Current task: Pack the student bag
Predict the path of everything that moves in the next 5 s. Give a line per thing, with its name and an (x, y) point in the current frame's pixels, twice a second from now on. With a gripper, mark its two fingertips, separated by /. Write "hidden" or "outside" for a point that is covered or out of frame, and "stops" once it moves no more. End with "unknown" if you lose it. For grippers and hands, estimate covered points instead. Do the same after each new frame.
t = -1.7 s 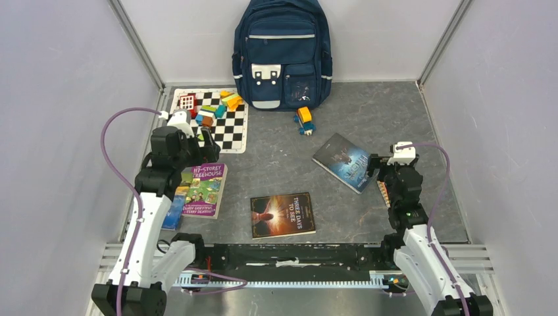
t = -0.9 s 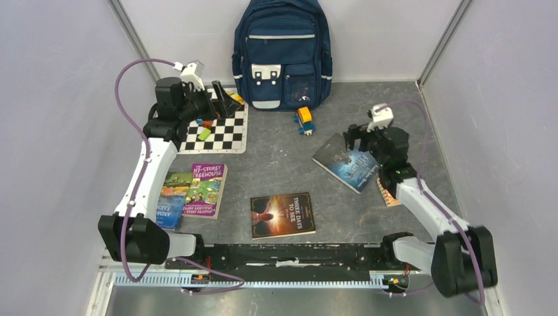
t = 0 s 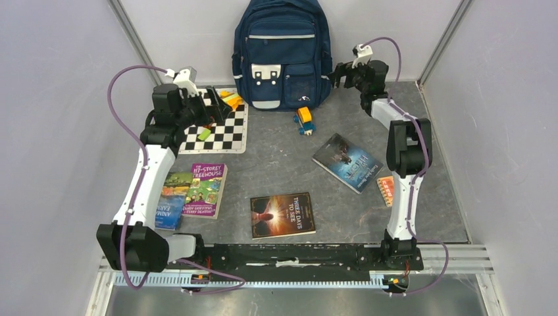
navy blue backpack: (282, 54) (279, 55) (276, 55) (264, 69) (254, 87) (258, 101) (270, 101) (278, 107) (283, 114) (286, 119) (294, 146)
yellow and blue toy truck: (304, 120) (304, 120) (304, 120) (307, 128) (310, 135) (312, 137) hidden hidden hidden hidden hidden
robot's left gripper: (210, 111)/(231, 108) (215, 113)/(235, 111) (218, 115)/(238, 112) (214, 114)/(234, 112) (190, 110)/(213, 106) (193, 111)/(216, 113) (189, 110)/(213, 112) (206, 109)/(226, 119) (222, 114)/(226, 116) (222, 127)/(222, 127) (233, 155)/(233, 155)
robot's right gripper: (328, 75)/(346, 69) (312, 77)/(326, 71) (313, 75)/(313, 75) (304, 82)/(304, 82) (302, 91)/(302, 91) (308, 94)/(308, 94) (317, 94)/(317, 94) (327, 95)/(327, 95) (329, 92)/(329, 92) (341, 87)/(341, 87) (343, 116)/(343, 116)

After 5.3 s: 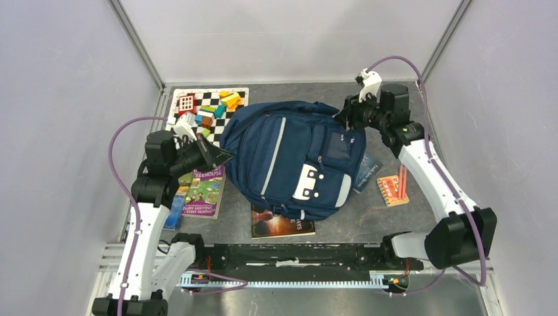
navy blue backpack: (293, 160) (278, 156) (276, 157) (276, 157) (276, 157) (276, 157) (276, 147) (278, 146) stops
robot's left gripper: (231, 153)/(231, 153) (207, 160)/(224, 151) (200, 168)/(220, 157) (206, 176)/(225, 166) (205, 178)/(225, 169) (210, 173)/(229, 167) (238, 177)/(253, 184) (257, 190)/(271, 197) (264, 184)/(278, 187) (265, 175)/(273, 175) (267, 172)/(267, 172)
robot's right gripper: (337, 117)/(348, 113) (342, 139)/(364, 132) (309, 189)/(322, 167) (293, 226)/(295, 206) (285, 224)/(288, 202) (290, 204)/(291, 201) (285, 177)/(285, 177) (287, 163)/(287, 163) stops

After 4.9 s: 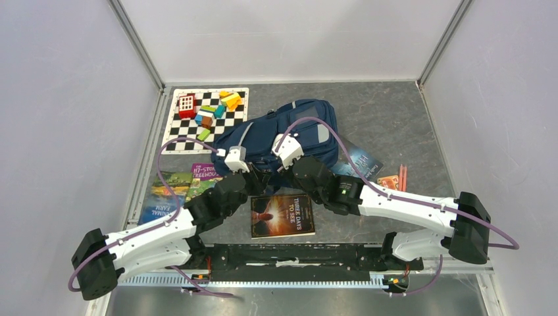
robot's left gripper: (267, 173)/(268, 173) (257, 173)/(257, 173) (238, 165)/(238, 165) (224, 159)/(224, 159) (235, 170)/(235, 170) (245, 179)/(245, 179) (248, 179)/(248, 179) (249, 180)/(249, 180) (245, 177)/(245, 177) (236, 169)/(236, 169) (242, 177)/(242, 177)
robot's right gripper: (286, 162)/(286, 162) (286, 161)/(286, 161) (295, 156)/(295, 156) (292, 144)/(292, 144) (293, 137)/(299, 128) (277, 166)/(288, 138) (258, 184)/(259, 161) (258, 165)/(258, 165) (272, 167)/(272, 167) (285, 159)/(285, 159) (281, 167)/(290, 145)

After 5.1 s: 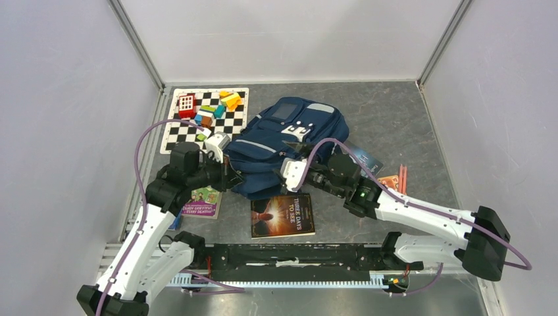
navy blue backpack: (285, 146) (286, 145) (287, 144) (289, 142) (291, 143) (294, 145) (293, 148) (296, 149) (296, 150) stops
robot's left gripper: (244, 178)/(244, 178) (247, 180)/(247, 180) (245, 177)/(245, 177) (238, 168)/(238, 168) (227, 157)/(227, 157) (232, 150)/(232, 150) (205, 145)/(227, 149) (243, 152)/(258, 172) (257, 158)/(268, 176) (267, 166)/(267, 166) (254, 163)/(254, 163)
robot's right gripper: (273, 168)/(281, 143) (256, 179)/(260, 154) (260, 165)/(260, 165) (274, 164)/(274, 164) (282, 166)/(282, 166) (283, 167)/(283, 167) (284, 168)/(284, 168) (279, 173)/(279, 173) (279, 178)/(279, 178) (285, 171)/(287, 166) (332, 140)/(360, 132)

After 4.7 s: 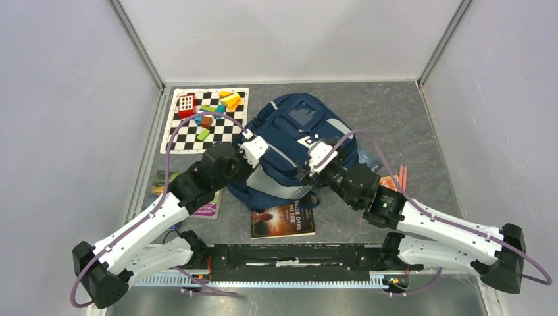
navy blue backpack: (293, 151) (291, 151) (291, 151) (286, 156) (272, 157) (264, 159) (263, 156) (264, 151) (264, 142) stops
robot's left gripper: (257, 162)/(257, 162) (254, 162)/(254, 162) (255, 163)/(255, 163) (253, 160)/(253, 160) (247, 155)/(247, 155) (250, 158)/(250, 158) (250, 156)/(250, 156) (255, 157)/(255, 157) (256, 153)/(256, 153) (256, 155)/(256, 155) (255, 153)/(276, 163)
robot's right gripper: (297, 160)/(319, 139) (339, 151)/(365, 151) (331, 170)/(352, 176) (333, 149)/(333, 149) (298, 114)/(298, 114) (295, 125)/(318, 113) (356, 146)/(379, 142) (349, 162)/(370, 156) (350, 160)/(371, 155) (352, 155)/(373, 151) (350, 164)/(370, 162)

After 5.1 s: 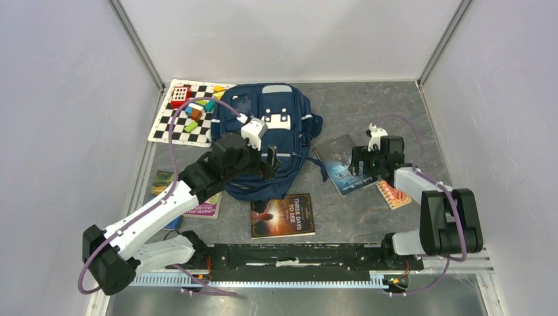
dark blue book: (345, 164) (342, 167) (342, 168) (342, 168) (343, 167) (339, 167) (332, 168) (322, 169) (315, 170) stops
robot's left gripper: (261, 155)/(281, 164) (304, 179)/(322, 185) (313, 190)/(330, 192) (317, 187)/(331, 187) (322, 184)/(332, 184) (329, 183)/(338, 183) (320, 182)/(330, 183) (309, 178)/(320, 180) (301, 178)/(316, 182) (288, 199)/(302, 196) (287, 193)/(298, 185)
robot's right gripper: (349, 168)/(369, 166) (345, 186)/(364, 185) (350, 181)/(368, 182) (347, 180)/(363, 181) (345, 178)/(360, 179) (349, 180)/(364, 183) (339, 180)/(353, 184) (322, 184)/(335, 187) (315, 188)/(330, 188) stops

